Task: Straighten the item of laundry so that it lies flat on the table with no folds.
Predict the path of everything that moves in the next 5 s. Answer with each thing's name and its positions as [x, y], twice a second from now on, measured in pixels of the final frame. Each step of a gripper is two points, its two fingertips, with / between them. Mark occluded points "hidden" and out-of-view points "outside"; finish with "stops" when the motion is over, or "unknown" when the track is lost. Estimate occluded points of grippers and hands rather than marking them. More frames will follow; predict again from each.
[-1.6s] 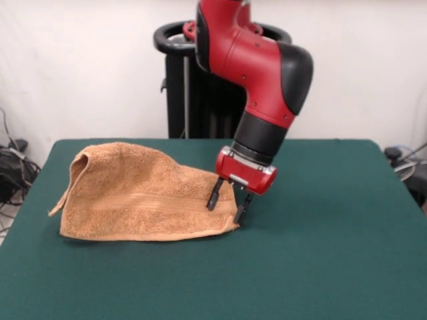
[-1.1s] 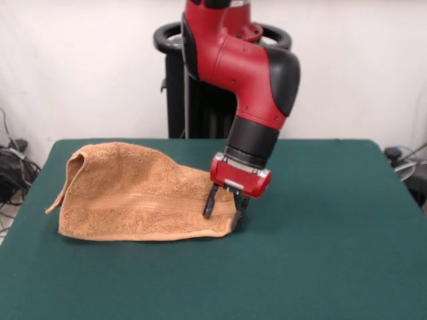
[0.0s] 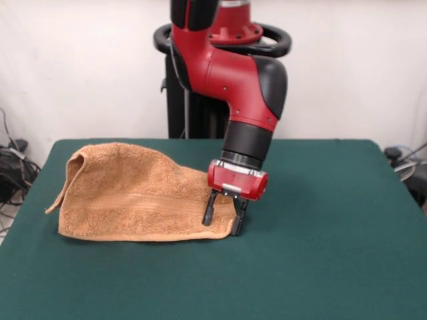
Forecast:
orange towel: [137, 197] [143, 201] [147, 203] [155, 205] [166, 202] [172, 199] [181, 192] [186, 187] [189, 182] [192, 180] [199, 174]
gripper: [233, 231]/[214, 225] [223, 228]/[222, 228] [224, 227]/[224, 227] [244, 217]/[244, 217] [261, 193]/[261, 193] [274, 167]/[274, 167] [279, 143]/[279, 143] [267, 123]/[267, 123] [258, 107]/[258, 107] [242, 89]/[241, 89] [247, 70]/[246, 70]

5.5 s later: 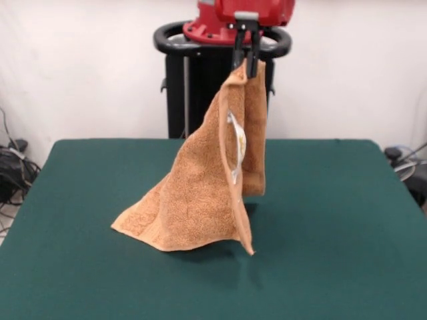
orange towel: [203, 176] [206, 195] [203, 205] [205, 209] [209, 212] [210, 207] [198, 199] [192, 199] [191, 195] [189, 188] [187, 183]
gripper: [245, 73]/[245, 73] [244, 120]/[244, 120] [261, 158]/[261, 158] [282, 168]/[282, 168] [311, 175]/[310, 175] [293, 155]/[293, 155] [207, 124]/[207, 124] [197, 123]/[197, 123] [195, 119]/[195, 119] [187, 112]/[186, 111] [176, 107]/[175, 107]

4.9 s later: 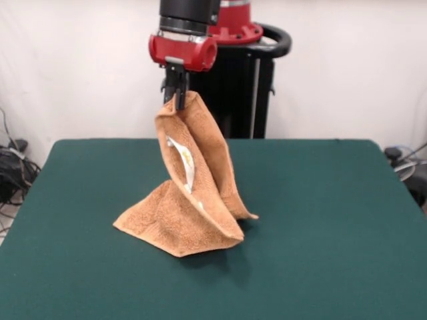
orange towel: [188, 185] [184, 178] [169, 165] [148, 146] [141, 135] [146, 138] [156, 150] [160, 155] [166, 159] [177, 167] [185, 179]
gripper: [177, 108]/[177, 108] [173, 100]/[173, 100] [152, 87]/[152, 87] [134, 55]/[134, 55] [136, 39]/[136, 39] [160, 47]/[160, 47] [204, 78]/[204, 78] [218, 92]/[218, 92] [238, 100]/[238, 100] [270, 115]/[270, 115] [289, 142]/[289, 142]

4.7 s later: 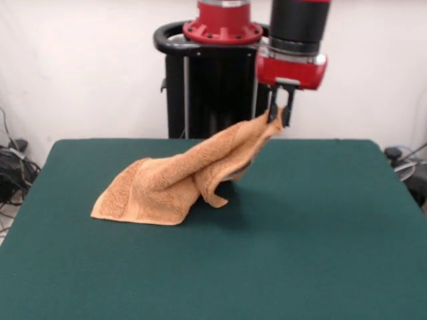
orange towel: [181, 172] [187, 183] [189, 188] [185, 185] [190, 211] stops
gripper: [281, 125]/[281, 125] [291, 156]/[290, 156] [291, 169]/[291, 169] [284, 158]/[283, 158] [291, 151]/[267, 145] [292, 148]/[268, 142] [293, 147]/[269, 141] [286, 141]/[263, 136] [256, 131]/[235, 124] [230, 128]/[211, 122] [241, 124]/[223, 118]

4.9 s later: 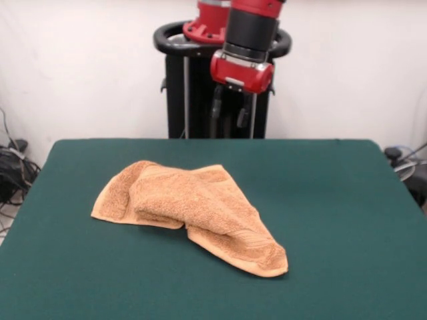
gripper: [239, 124]/[220, 117] [252, 130]/[233, 125] [252, 133]/[233, 128] [245, 139]/[227, 134] [238, 151]/[220, 146] [236, 164]/[218, 158] [237, 174]/[217, 168] stops

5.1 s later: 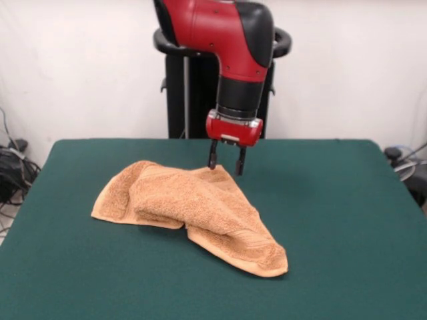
gripper: [237, 172]/[219, 168] [240, 169]/[222, 165] [241, 166]/[224, 162] [229, 160]/[212, 156] [226, 161]/[209, 157] stops

